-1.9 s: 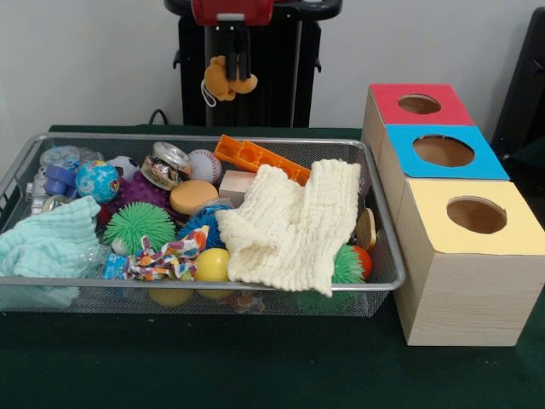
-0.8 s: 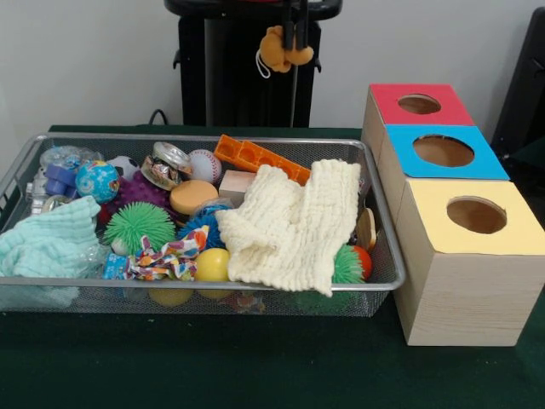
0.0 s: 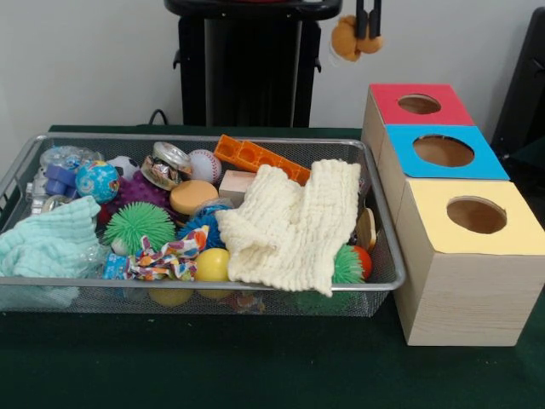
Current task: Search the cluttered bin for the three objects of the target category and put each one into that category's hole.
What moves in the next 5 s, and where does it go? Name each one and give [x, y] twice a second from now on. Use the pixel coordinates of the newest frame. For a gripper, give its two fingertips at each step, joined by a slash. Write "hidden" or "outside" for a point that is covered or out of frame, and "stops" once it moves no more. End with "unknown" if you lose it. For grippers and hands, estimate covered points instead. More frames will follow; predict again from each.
brown plush bear: [353, 39] [373, 38] [391, 39] [395, 45] [397, 50] [409, 55] [409, 71] [397, 98] [395, 117] [409, 115] [413, 110]
gripper: [365, 35]/[365, 35] [379, 33]/[379, 33] [402, 36]/[402, 36] [402, 44]/[402, 44] [401, 49]/[401, 49] [416, 51]/[416, 51] [426, 66]/[426, 66] [400, 101]/[400, 101] [399, 125]/[399, 125] [419, 119]/[419, 119] [418, 110]/[418, 110]

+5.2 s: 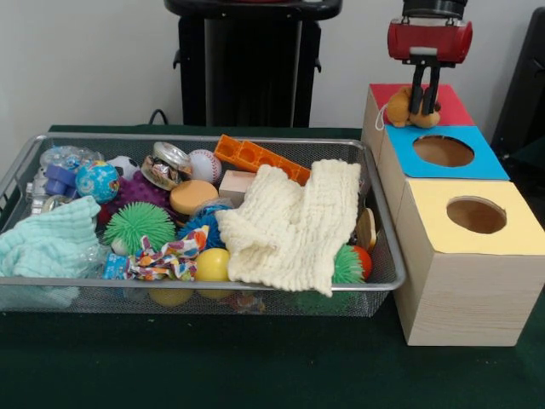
brown plush bear: [410, 109] [412, 111] [414, 110] [414, 107] [414, 107] [415, 103] [414, 97] [415, 99] [413, 103] [412, 108] [415, 113]
gripper: [415, 110]/[415, 110] [415, 115]/[415, 115] [420, 113]/[420, 113] [420, 110]/[420, 110] [419, 110]/[419, 110] [424, 105]/[424, 105] [419, 97]/[419, 97] [421, 97]/[421, 97] [419, 106]/[419, 106] [416, 115]/[416, 115] [411, 121]/[411, 121]

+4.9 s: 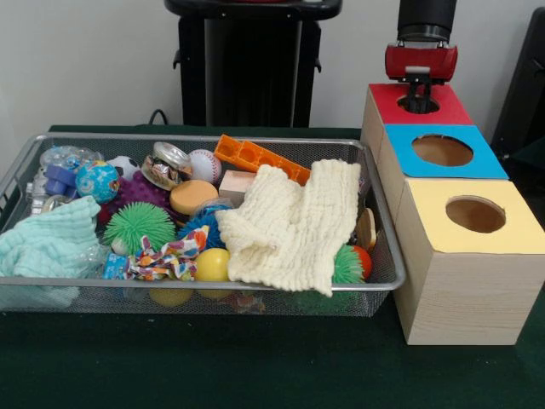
gripper: [410, 121]/[410, 121] [414, 121]/[411, 121] [418, 121]/[409, 121] [412, 121]/[412, 121] [406, 115]/[406, 115] [403, 94]/[403, 94] [397, 82]/[397, 82] [388, 77]/[388, 77] [364, 78]/[364, 78] [349, 80]/[349, 80] [354, 87]/[354, 87]

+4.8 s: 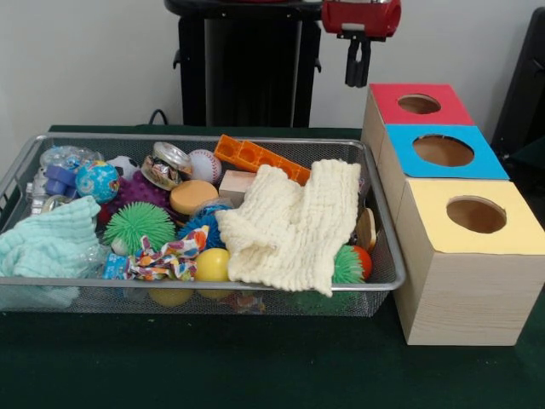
cream cloth: [290, 228] [290, 228] [290, 228] [290, 228] [290, 228] [290, 228] [290, 229] [287, 229] [281, 230] [278, 231] [276, 231]
wooden cube: [237, 188] [237, 188] [237, 188] [237, 188] [237, 188] [237, 188] [237, 188] [234, 187] [226, 184] [222, 183] [220, 184]
gripper: [350, 83]/[350, 83] [361, 93]/[361, 93] [366, 105]/[366, 105] [342, 128]/[342, 128] [322, 147]/[322, 147] [334, 172]/[334, 172] [337, 193]/[337, 193] [327, 217]/[327, 217] [317, 232]/[317, 232] [317, 231]/[317, 231] [314, 229]/[314, 229]

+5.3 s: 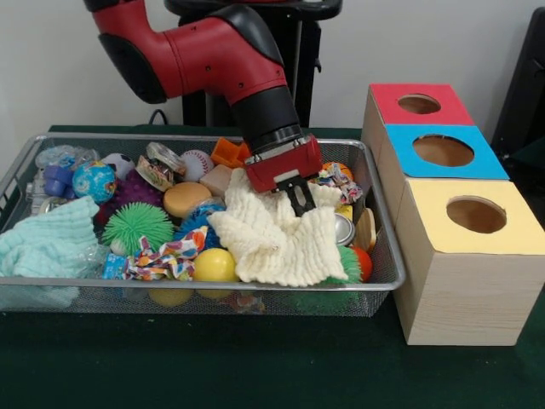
cream cloth: [275, 231] [272, 233] [262, 233] [260, 233] [257, 232] [249, 229] stops
gripper: [310, 228]/[310, 228] [284, 222]/[284, 222] [233, 220]/[233, 220] [210, 226]/[210, 226] [209, 232]/[209, 232] [193, 225]/[193, 225] [121, 195]/[121, 195] [122, 182]/[122, 182] [173, 174]/[173, 174] [179, 164]/[179, 164] [179, 147]/[179, 147]

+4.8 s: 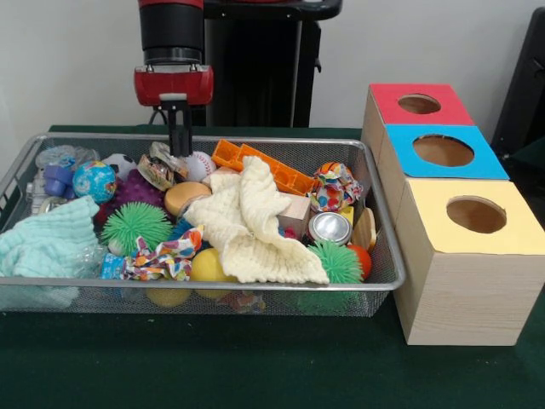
gripper: [177, 155]/[177, 155] [181, 138]/[181, 138] [180, 127]/[180, 127] [168, 117]/[168, 117] [157, 109]/[157, 109] [147, 107]/[147, 107] [147, 97]/[147, 97] [130, 98]/[130, 98] [141, 118]/[141, 118] [154, 141]/[154, 141] [129, 149]/[129, 149]

